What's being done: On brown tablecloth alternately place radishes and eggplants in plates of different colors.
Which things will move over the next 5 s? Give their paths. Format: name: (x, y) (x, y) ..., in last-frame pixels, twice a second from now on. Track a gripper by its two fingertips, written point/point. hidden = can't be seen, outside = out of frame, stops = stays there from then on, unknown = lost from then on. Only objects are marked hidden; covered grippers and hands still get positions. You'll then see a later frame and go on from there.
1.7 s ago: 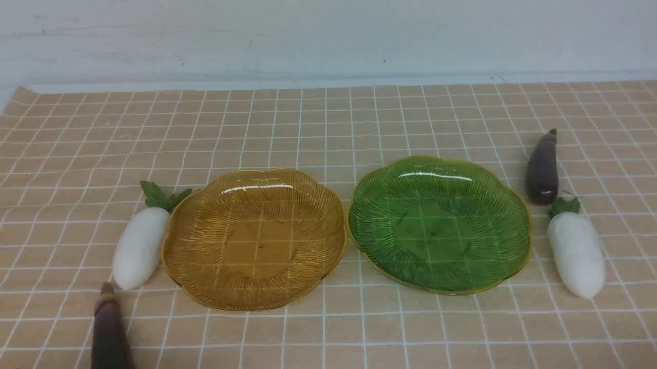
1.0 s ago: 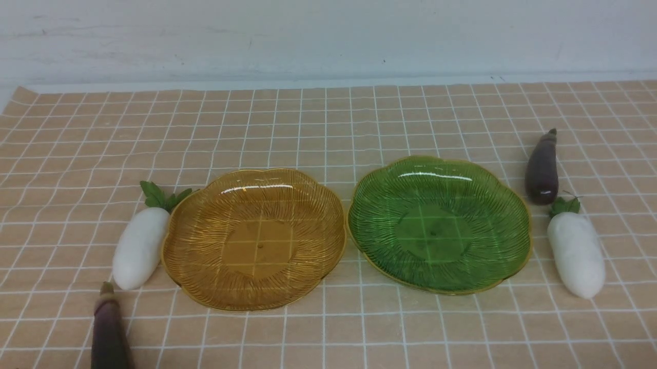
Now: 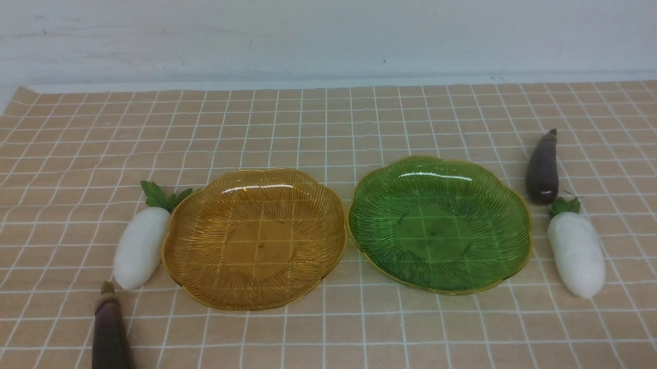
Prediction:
dark purple eggplant: (111, 339) (111, 339) (111, 339) (111, 339) (106, 330) (123, 276) (258, 207) (251, 230) (235, 235) stops
purple eggplant: (543, 170) (543, 170) (543, 170) (543, 170) (543, 170) (543, 170) (543, 170) (543, 170) (548, 164) (478, 143) (329, 185)
robot's left gripper: (38, 308)/(38, 308) (94, 327)/(94, 327) (100, 352)/(134, 341) (78, 361)/(135, 343) (78, 366)/(104, 360) (141, 240)/(164, 237) (264, 207)/(283, 209) (226, 225)/(261, 232) (194, 218)/(194, 218) (115, 181)/(115, 181) (113, 254)/(113, 254)
robot's right gripper: outside outside outside outside outside outside (643, 140)/(643, 140) (619, 115)/(637, 120) (522, 169)/(560, 177) (465, 65)/(488, 75) (282, 219)/(322, 220)

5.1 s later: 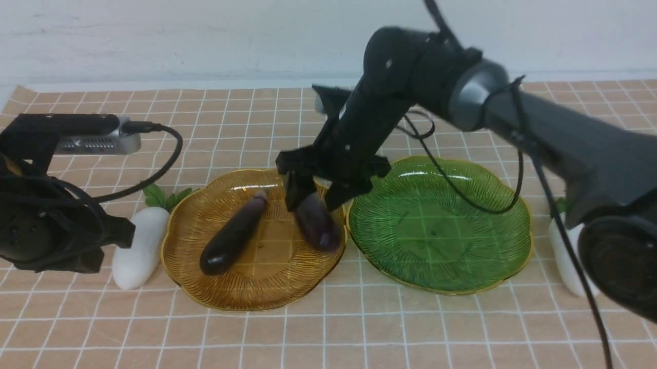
purple eggplant: (312, 214) (258, 239) (258, 239) (258, 239) (258, 239) (258, 239) (258, 239) (258, 239) (263, 240) (271, 242) (272, 242)
white radish with green leaves: (143, 239) (143, 239) (143, 239) (182, 230) (281, 209) (379, 187) (413, 191) (409, 210) (409, 217) stops
white radish with green leaves: (576, 248) (576, 248) (576, 248) (576, 248) (576, 248) (576, 248) (576, 248) (580, 243) (545, 216) (487, 192) (463, 221)
robot's left gripper: (114, 247)/(114, 247) (111, 225)/(124, 224) (122, 242)/(164, 238) (114, 210)/(143, 205) (298, 146)/(327, 145) (422, 210)/(451, 215) (393, 206)/(439, 216) (374, 127)/(378, 128) (285, 42)/(285, 42) (188, 120)/(188, 120) (38, 236)/(38, 236)
robot's right gripper: (277, 218)/(323, 219) (424, 128)/(454, 117) (497, 146)/(529, 135) (561, 112)/(597, 102) outside (569, 230)/(610, 236) (551, 247)/(600, 253) (557, 220)/(598, 225) (476, 169)/(511, 179) (464, 179)/(506, 191) (509, 151)/(534, 152)

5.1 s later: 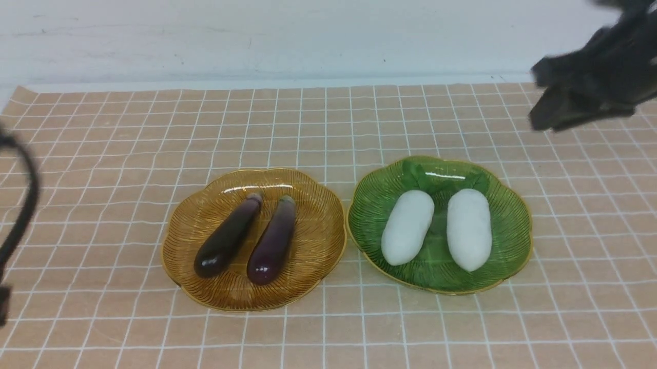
robot's left gripper: (9, 265)/(9, 265) outside outside outside outside outside outside stops
robot's right gripper: (527, 129)/(544, 131) outside outside outside outside outside outside outside outside outside outside

